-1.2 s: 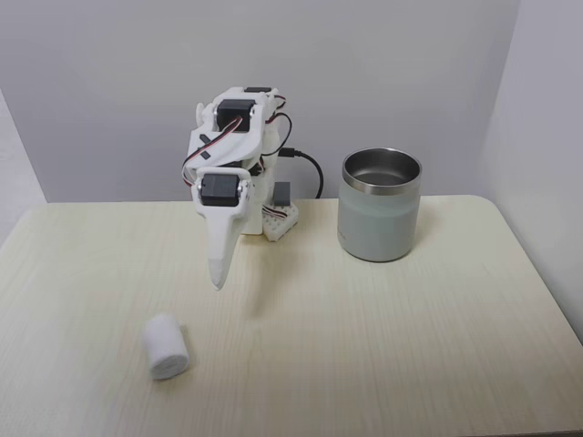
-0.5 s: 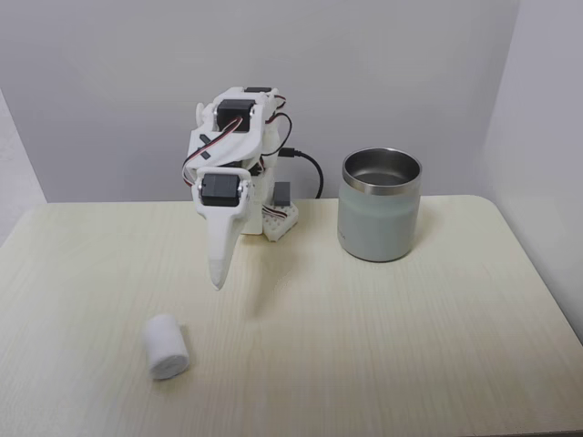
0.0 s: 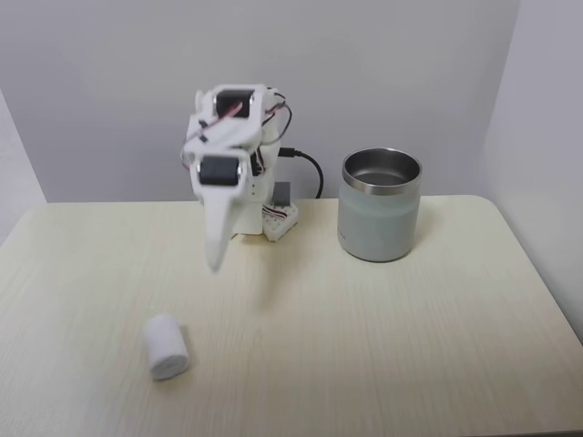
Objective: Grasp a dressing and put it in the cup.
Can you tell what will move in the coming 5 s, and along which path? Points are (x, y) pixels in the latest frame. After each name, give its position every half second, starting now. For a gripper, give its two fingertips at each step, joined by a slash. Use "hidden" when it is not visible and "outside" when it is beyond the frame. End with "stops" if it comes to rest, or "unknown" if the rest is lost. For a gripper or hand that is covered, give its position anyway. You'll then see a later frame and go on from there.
white gauze roll: (166, 347) (166, 347) (166, 347) (166, 347) (169, 341) (174, 331) (178, 321) (223, 261) (307, 172) (361, 131) (375, 136)
white robot gripper: (214, 271)/(217, 267) (178, 236)/(193, 239) (125, 261)/(175, 255) (106, 322)/(173, 301) (121, 343)/(178, 319) (139, 338)/(183, 318) (158, 333)/(188, 316) (211, 279)/(226, 259) (308, 189)/(300, 175) (374, 142)/(351, 137) (389, 143)/(365, 143)

